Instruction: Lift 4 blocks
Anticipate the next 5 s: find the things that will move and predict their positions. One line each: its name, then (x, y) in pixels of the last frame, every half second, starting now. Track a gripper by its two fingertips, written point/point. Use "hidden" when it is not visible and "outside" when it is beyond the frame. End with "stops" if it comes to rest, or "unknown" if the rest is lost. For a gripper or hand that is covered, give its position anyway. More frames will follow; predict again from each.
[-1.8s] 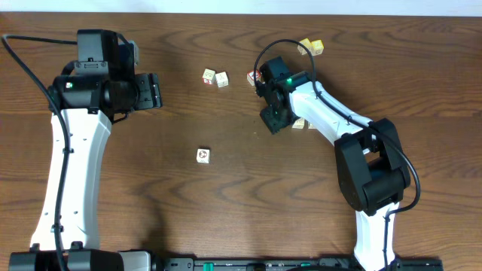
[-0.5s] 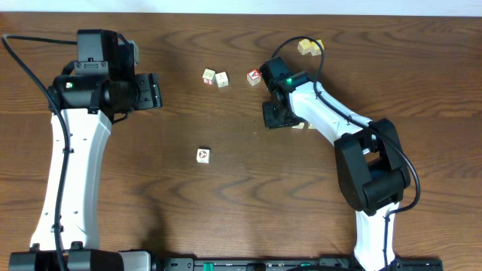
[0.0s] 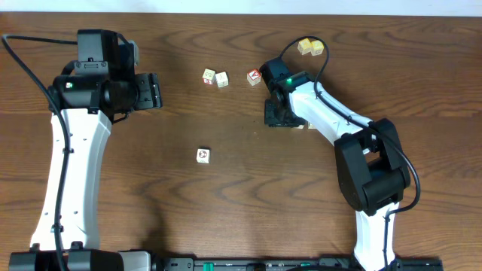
robot's right gripper: (276, 121)/(287, 122) (277, 121)/(286, 122) (277, 120)/(286, 122) (279, 120)/(288, 122) (280, 119)/(291, 121) (277, 121)/(287, 122) (274, 121)/(290, 123) (274, 117)/(290, 118) (238, 105)/(256, 103) (188, 144)/(202, 127) (189, 160)/(204, 141)

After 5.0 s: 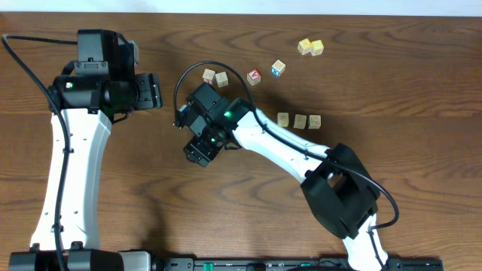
robot's right gripper: (189, 160)/(204, 141) (190, 167)/(205, 148) (198, 166)/(212, 146) (204, 154)/(211, 144) (228, 132)/(237, 127) (253, 121)/(262, 120) (256, 125)/(264, 125) (258, 125)/(267, 126) (263, 121)/(273, 123) stops

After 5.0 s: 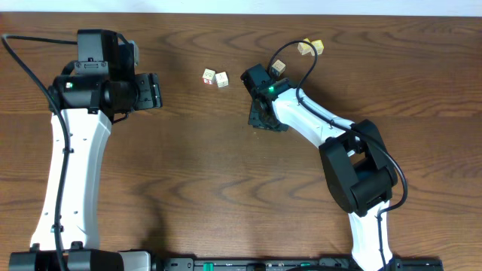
robot's left gripper: (128, 97)/(157, 92) (128, 97)/(157, 92) (128, 97)/(157, 92) (128, 97)/(157, 92) (128, 97)/(157, 92) (128, 97)/(157, 92) (128, 97)/(157, 92) (127, 93)/(157, 88) (127, 87)/(156, 81) (158, 89)/(172, 83) (204, 92)/(212, 89)
robot's right gripper: (262, 123)/(271, 125) (260, 124)/(270, 127) (258, 126)/(273, 130) (253, 112)/(271, 114) (300, 69)/(327, 72) (365, 86)/(401, 99) (366, 97)/(401, 111) (379, 92)/(403, 107) (367, 91)/(393, 109) (363, 95)/(370, 99) (358, 95)/(365, 98)

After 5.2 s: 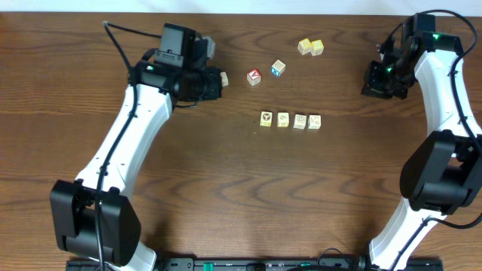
robot's left gripper: (220, 85)/(221, 85) (250, 86)/(252, 86) (245, 74)/(246, 74) (249, 80)/(251, 80) (256, 100)/(257, 100) (241, 100)/(242, 100) (248, 108)/(249, 108) (248, 113)/(249, 113) (248, 117)/(249, 117) (253, 116)/(254, 116) (254, 116)/(255, 116)
robot's right gripper: (363, 92)/(365, 92) (351, 104)/(351, 104) (345, 111)/(345, 111) (343, 113)/(343, 113) (331, 111)/(331, 111) (333, 112)/(333, 112) (330, 115)/(330, 115) (324, 121)/(324, 121) stops

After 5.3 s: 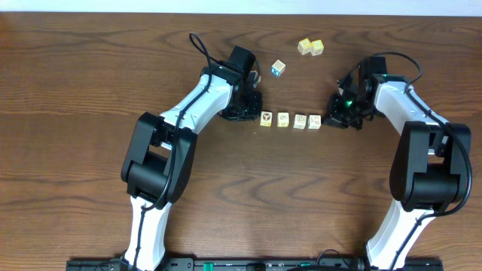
robot's left gripper: (254, 117)/(255, 117) (254, 117)/(255, 117) (256, 119)/(257, 119) (258, 115)/(259, 115) (263, 120)/(264, 120) (265, 120)/(266, 120) (265, 120)/(266, 120) (264, 120)/(265, 120) (241, 113)/(242, 113) (234, 110)/(235, 110) (234, 111)/(235, 110)
robot's right gripper: (322, 121)/(322, 121) (318, 120)/(318, 120) (317, 121)/(317, 121) (317, 119)/(317, 119) (315, 118)/(315, 118) (314, 118)/(314, 118) (311, 117)/(311, 117) (311, 119)/(311, 119) (328, 126)/(328, 126) (298, 137)/(298, 137) (293, 140)/(293, 140)

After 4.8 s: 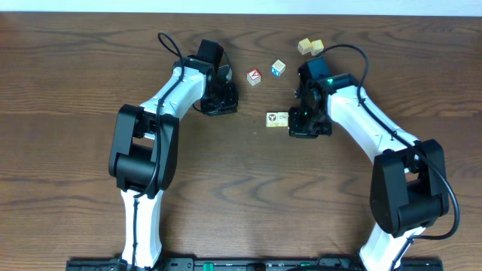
robot's right gripper: (297, 135)/(297, 135) (294, 141)/(294, 141) (296, 136)/(296, 136) (296, 132)/(296, 132) (295, 131)/(295, 131) (296, 131)/(296, 131) (302, 140)/(302, 140) (315, 136)/(315, 136) (309, 136)/(309, 136) (307, 131)/(307, 131) (306, 130)/(306, 130)

